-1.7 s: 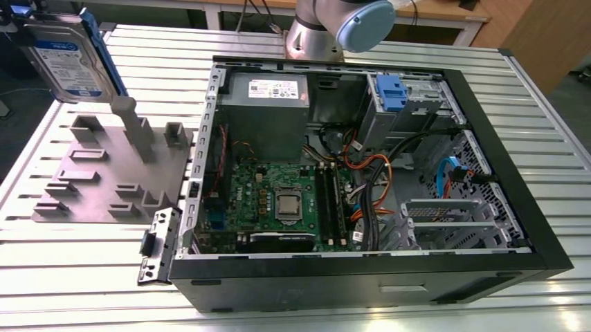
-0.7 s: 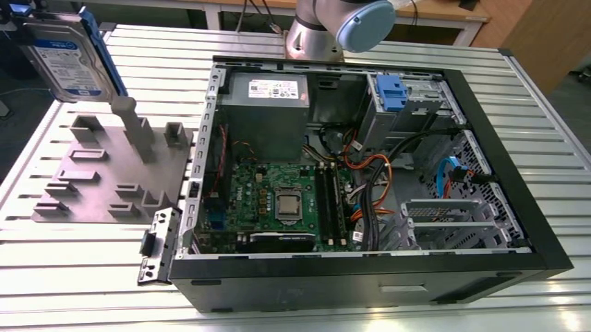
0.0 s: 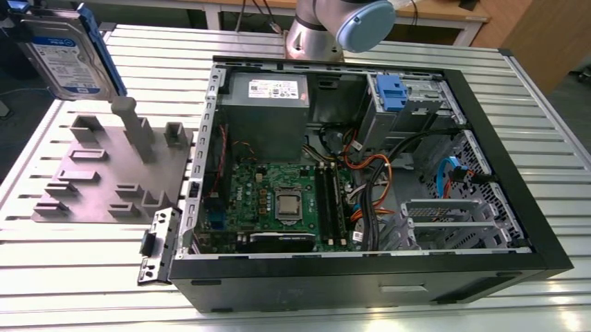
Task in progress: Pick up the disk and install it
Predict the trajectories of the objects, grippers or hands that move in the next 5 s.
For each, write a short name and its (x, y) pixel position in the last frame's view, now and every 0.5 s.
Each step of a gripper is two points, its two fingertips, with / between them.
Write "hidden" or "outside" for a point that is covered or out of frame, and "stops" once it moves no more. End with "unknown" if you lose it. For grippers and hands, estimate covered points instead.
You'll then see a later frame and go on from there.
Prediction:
hard disk in blue caddy: (68, 54) (68, 53) (67, 52) (66, 52) (66, 50) (65, 50) (65, 49) (65, 48) (63, 46) (62, 43) (60, 40)
gripper: (40, 31)/(30, 42) (39, 29)/(29, 40) (39, 28)/(29, 40) (38, 28)/(28, 39) (37, 26)/(27, 37) (37, 25)/(27, 36) (36, 24)/(26, 35) (36, 23)/(25, 34) (33, 19)/(22, 30) stops

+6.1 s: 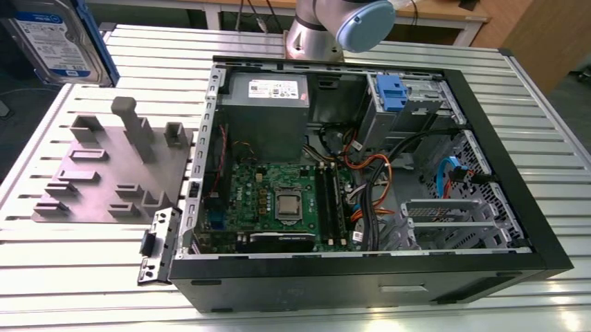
hard disk in blue caddy: (56, 34) (52, 26) (47, 19) (42, 12) (38, 7) (38, 6) (38, 6) (38, 6) (36, 8) (33, 6) (30, 4)
gripper: (26, 8)/(15, 19) outside/(7, 7) outside outside outside outside outside outside outside outside outside

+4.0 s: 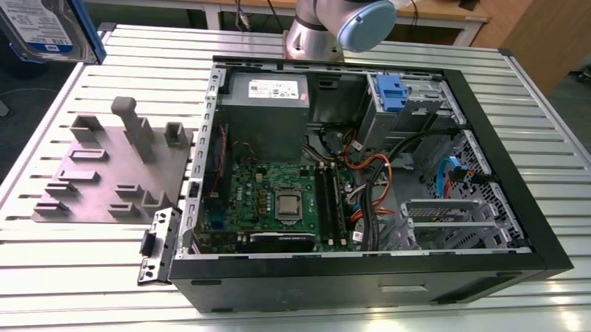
hard disk in blue caddy: (36, 8) (33, 6) (30, 4) (26, 1) (27, 3) (32, 4) (37, 5) (41, 5) stops

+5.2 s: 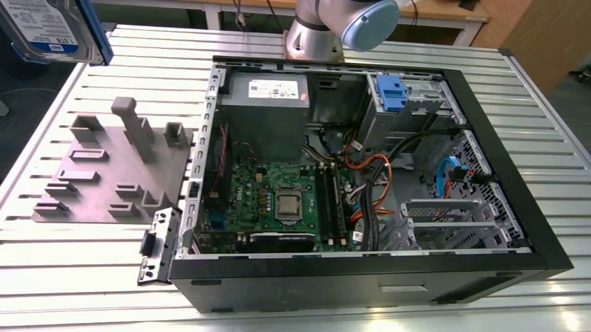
hard disk in blue caddy: (41, 8) (40, 9) (38, 8) (36, 6) (40, 6) (44, 6) (48, 6) (51, 6) (54, 6) (57, 6) (61, 6)

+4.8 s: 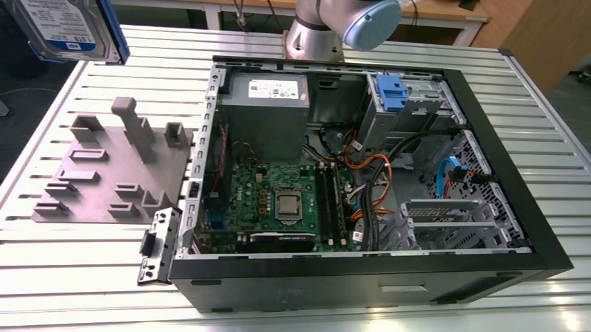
hard disk in blue caddy: (58, 6) (66, 6) (71, 6) (74, 6) (75, 7) (76, 7) (78, 7) (79, 7) (81, 7) stops

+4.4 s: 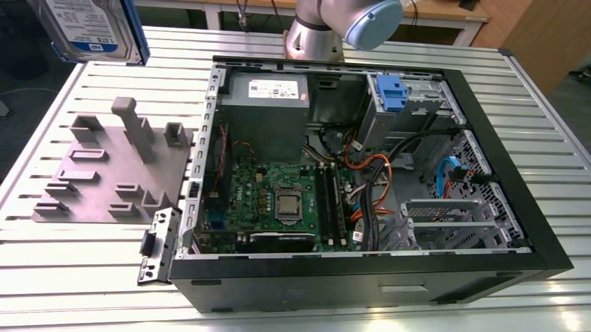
hard disk in blue caddy: (82, 7) (84, 7) (86, 7) (88, 7) (90, 7) (95, 8) (100, 8) (106, 8) (109, 8) stops

